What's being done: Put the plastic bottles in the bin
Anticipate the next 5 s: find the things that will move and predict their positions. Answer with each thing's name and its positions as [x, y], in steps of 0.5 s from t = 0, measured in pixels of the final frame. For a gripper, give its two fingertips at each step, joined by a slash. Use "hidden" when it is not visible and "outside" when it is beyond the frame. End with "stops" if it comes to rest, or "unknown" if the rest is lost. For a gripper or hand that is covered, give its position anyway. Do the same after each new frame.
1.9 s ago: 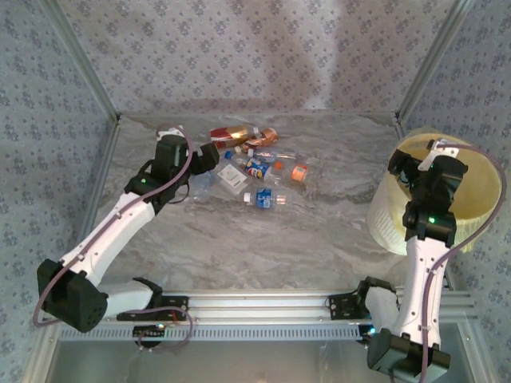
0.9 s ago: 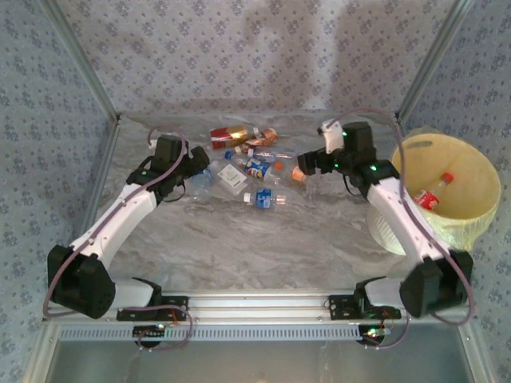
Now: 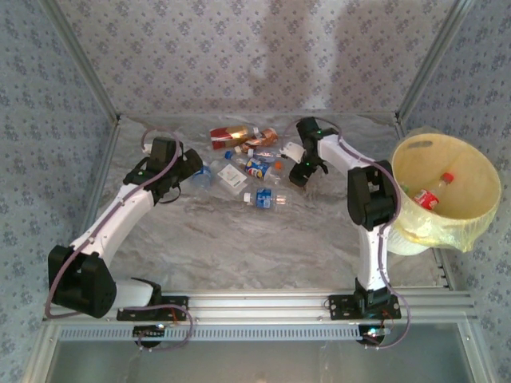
clear bottle with orange cap: [299, 172] [303, 176] [316, 170] [346, 148] [378, 132] [434, 145] [463, 165] hidden hidden hidden hidden
robot's left gripper: [169, 176]/[193, 160] [172, 178]/[195, 162] [173, 178]/[196, 162] [177, 176]/[200, 161] [179, 176]/[202, 161] [182, 177]/[205, 162] [181, 175]/[206, 166] [177, 179]/[203, 172] [181, 182]/[207, 176] [193, 191]/[216, 188] [194, 196]/[215, 193]
robot's right gripper: [297, 181]/[308, 164] [302, 187]/[309, 176] [310, 180]/[322, 172] [321, 155]/[336, 149] [371, 135]/[390, 136] [420, 149]/[439, 156] [448, 172]/[465, 183] [436, 169]/[464, 189] [415, 148]/[449, 165] [389, 140]/[424, 151] [362, 139]/[395, 143]

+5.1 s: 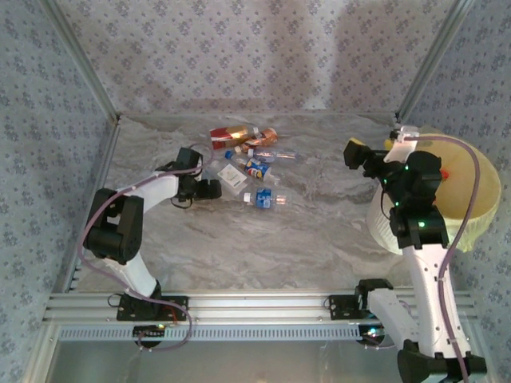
water bottle with blue label: [201, 180] [200, 180] [200, 178] [200, 175] [202, 158] [240, 146] [257, 139] [282, 137] [318, 136] [427, 147] [465, 172]
robot's left gripper: [194, 196]/[216, 193] [193, 191]/[214, 180] [194, 196]/[210, 186] [194, 193]/[209, 187] [196, 178]/[211, 175] [237, 166]/[246, 169] [256, 163]/[264, 167] [261, 162]/[269, 167] [250, 157]/[265, 167] [233, 157]/[255, 161] [216, 165]/[241, 163]
robot's right gripper: [353, 140]/[385, 142] [332, 144]/[365, 142] [326, 146]/[360, 141] [320, 148]/[354, 141] [299, 154]/[330, 149] [269, 137]/[291, 139] [249, 135]/[264, 137] [255, 136]/[264, 137] [311, 124]/[327, 124] [427, 140]/[451, 148] [464, 171]/[488, 179]

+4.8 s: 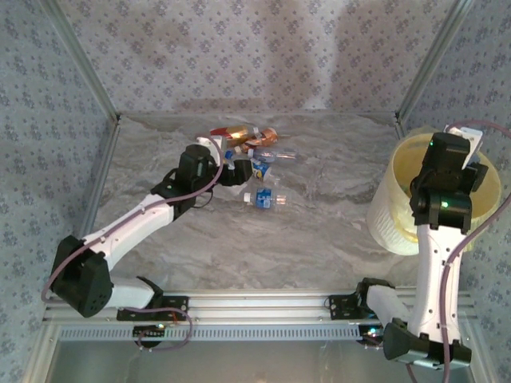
water bottle with blue label: [458, 169] [476, 176] [459, 188] [450, 195] [450, 195] [450, 195] [450, 195] [450, 195] [450, 195] [450, 195] hidden
water bottle with blue label: [267, 199] [267, 199] [267, 199] [267, 199] [267, 199] [267, 199] [267, 204] [271, 200] [276, 193] [304, 183] [368, 170]
robot's left gripper: [224, 163]/[249, 163] [212, 166]/[238, 162] [207, 169]/[233, 163] [193, 175]/[218, 164] [187, 185]/[208, 170] [190, 187]/[211, 173] [193, 191]/[214, 177] [194, 190]/[216, 176] [195, 189]/[217, 175] [199, 187]/[220, 174] [201, 188]/[223, 175]
robot's right gripper: [451, 161]/[476, 168] [471, 177]/[499, 187] [454, 172]/[496, 185] [357, 137]/[397, 136] [278, 175]/[303, 164] [260, 203]/[275, 182] [259, 217]/[270, 195] [268, 219]/[278, 203] [267, 209]/[278, 196] [284, 182]/[298, 172] [344, 133]/[365, 129]

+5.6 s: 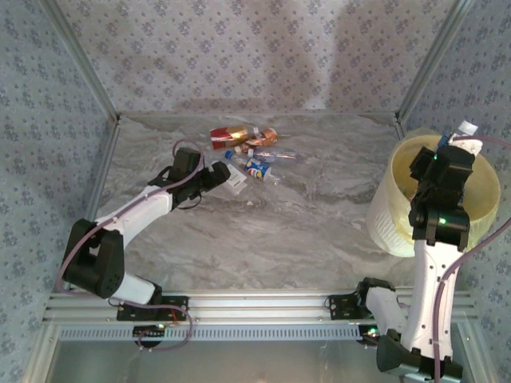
water bottle with blue label: [444, 154] [451, 180] [410, 197] [404, 192] hidden [404, 192] stops
robot's left gripper: [204, 186]/[225, 173] [208, 186]/[228, 172] [209, 186]/[229, 171] [216, 188]/[238, 175] [216, 187]/[239, 174] [222, 190]/[245, 178] [227, 188]/[250, 176] [211, 199]/[236, 192] [211, 198]/[238, 196] [216, 195]/[242, 190] [222, 191]/[243, 187]
robot's right gripper: [431, 153]/[454, 165] [436, 177]/[462, 191] [436, 178]/[473, 197] [387, 155]/[424, 166] [331, 149]/[365, 144] [304, 153]/[336, 143] [304, 154]/[337, 143] [302, 159]/[334, 148] [296, 159]/[328, 147] stops

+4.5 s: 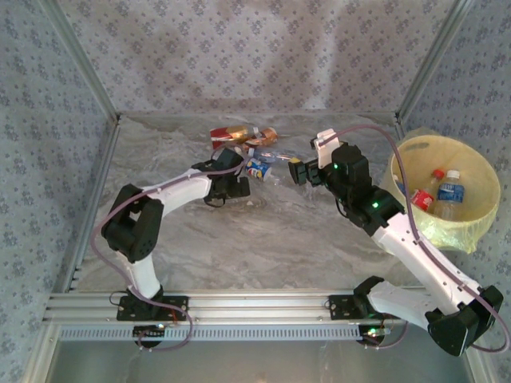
square clear bottle with white label: [232, 179] [232, 176] [237, 199] [259, 211] [275, 218] [279, 220] [279, 220] [284, 203] [339, 156] [405, 144] [433, 176]
robot's left gripper: [216, 195]/[242, 190] [222, 191]/[243, 187] [225, 209]/[242, 210] [246, 219]/[264, 227] [262, 228]/[280, 241] [232, 207]/[254, 214] [198, 203]/[223, 200] [197, 203]/[222, 199] [202, 198]/[226, 192] [204, 195]/[227, 188] [204, 191]/[228, 183]
robot's right gripper: [295, 159]/[327, 147] [295, 160]/[327, 147] [283, 165]/[313, 158] [273, 183]/[299, 192] [282, 193]/[306, 208] [272, 200]/[299, 207] [268, 208]/[296, 213] [272, 204]/[293, 207] [308, 140]/[335, 140] [419, 111]/[453, 121] [443, 146]/[474, 160]

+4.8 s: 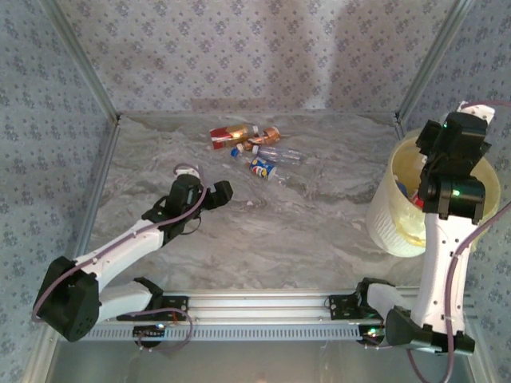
square clear bottle with white label: [435, 169] [428, 189] hidden [426, 196] stops
Pepsi bottle with blue cap: [261, 168] [261, 168] [261, 168] [261, 168] [261, 168] [261, 168] [263, 176] [265, 183] [270, 191] [275, 192] [284, 192]
robot's left gripper: [204, 194]/[227, 186] [208, 188]/[231, 180] [208, 189]/[232, 181] [206, 191]/[229, 181] [205, 176]/[229, 168] [238, 148]/[260, 147] [245, 151]/[265, 149] [242, 175]/[261, 169] [240, 186]/[259, 177] stops
robot's right gripper: [440, 128]/[471, 141] [433, 165]/[472, 183] [412, 154]/[451, 169] [337, 131]/[371, 132] [289, 145]/[319, 147] [280, 161]/[305, 170] [284, 176]/[307, 189] [276, 181]/[293, 199] [274, 172]/[292, 188] [271, 178]/[287, 184] [280, 177]/[292, 179]

